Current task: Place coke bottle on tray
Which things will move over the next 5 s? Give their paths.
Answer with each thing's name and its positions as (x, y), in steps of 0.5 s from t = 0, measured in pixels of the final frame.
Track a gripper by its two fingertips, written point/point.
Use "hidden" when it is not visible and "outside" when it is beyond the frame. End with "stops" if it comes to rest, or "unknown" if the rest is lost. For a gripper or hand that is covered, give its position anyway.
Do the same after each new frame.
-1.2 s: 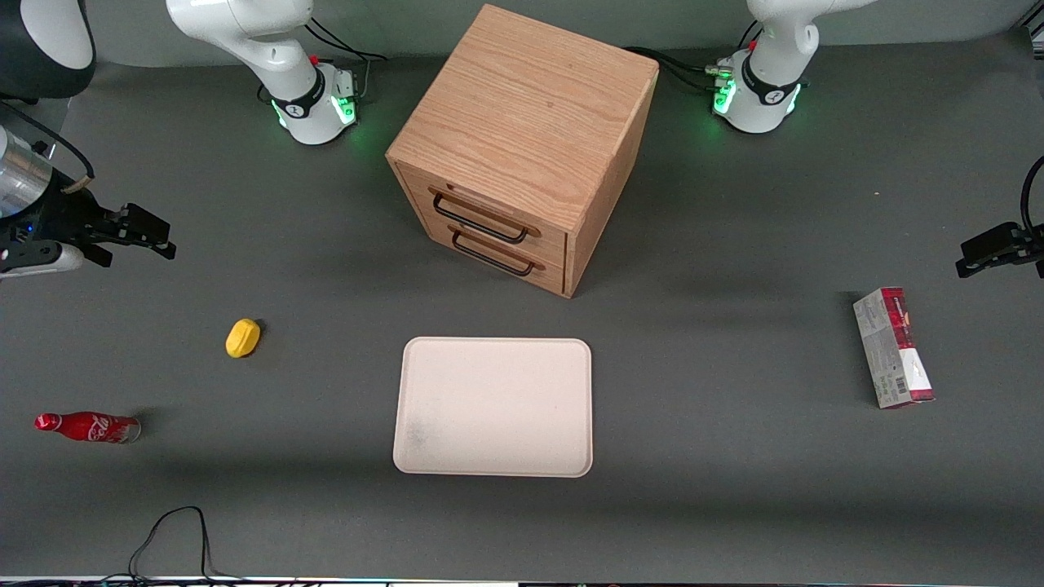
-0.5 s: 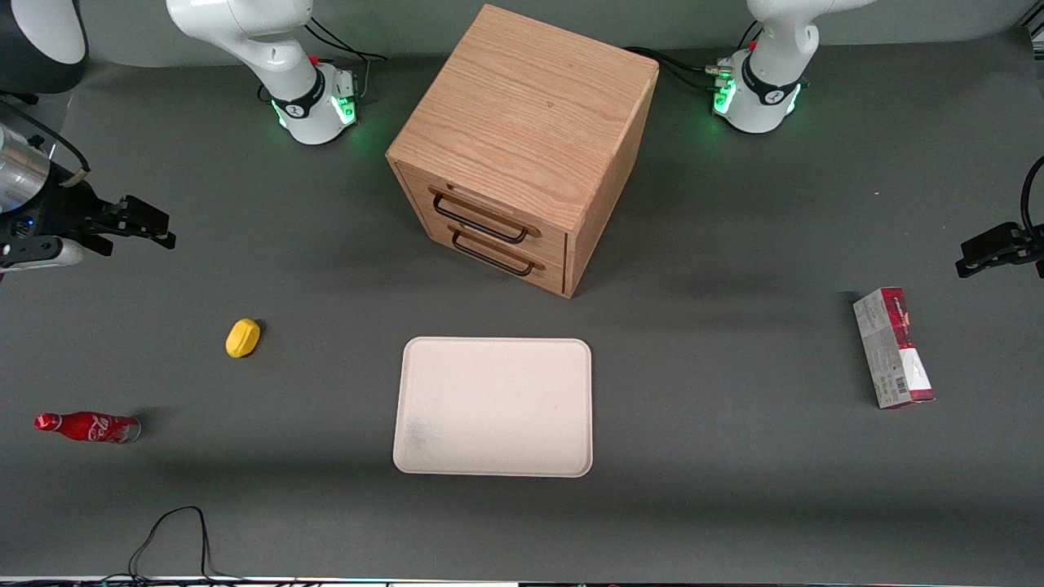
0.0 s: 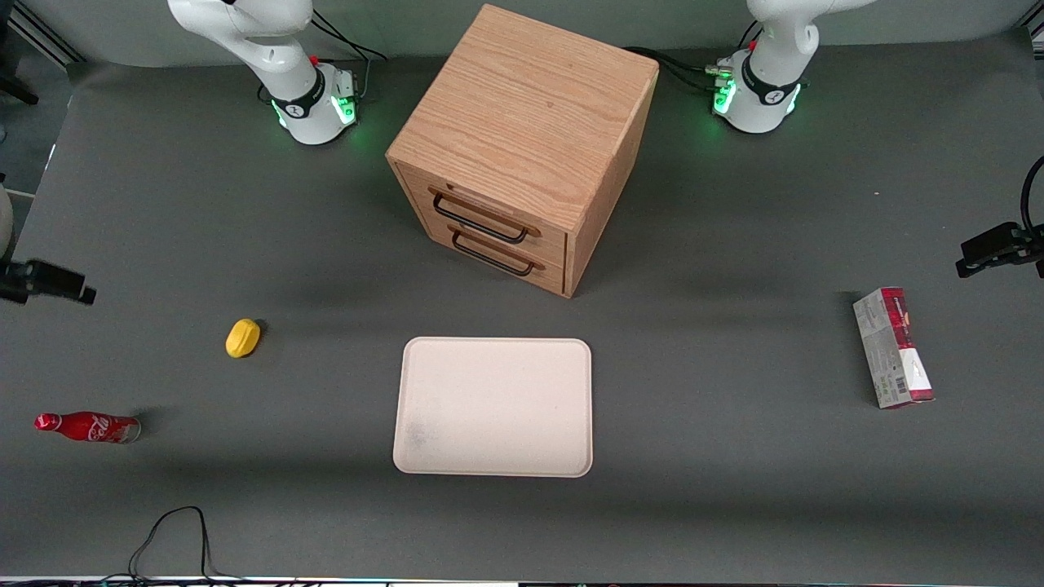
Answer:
red coke bottle: (91, 427) (91, 427) (91, 427) (91, 427) (90, 428) (90, 432) (90, 436) (113, 460) (211, 452) (301, 443) (368, 442)
gripper: (32, 297)/(93, 298) outside/(57, 373) (22, 418)/(76, 413) (38, 418)/(88, 412) (54, 419)/(84, 415) (60, 422)/(78, 420) (58, 427)/(77, 425) (74, 452)/(94, 452) (190, 440)/(209, 442) (317, 409)/(337, 413) (376, 425)/(394, 428)

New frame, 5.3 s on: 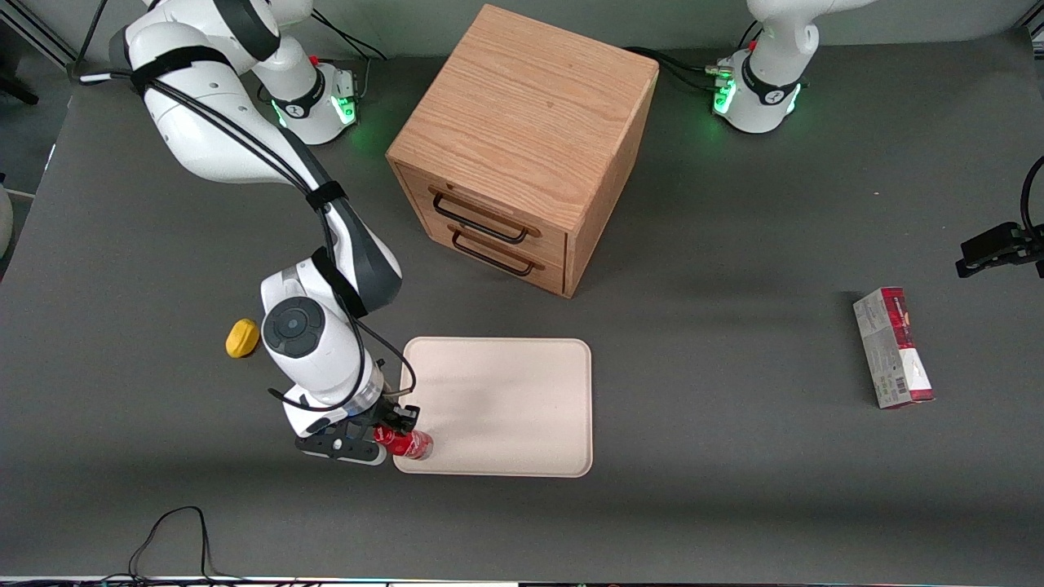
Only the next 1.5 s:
gripper: (387, 429)/(405, 432) (383, 429)/(416, 433) (340, 414)/(393, 420) (178, 314)/(241, 311)

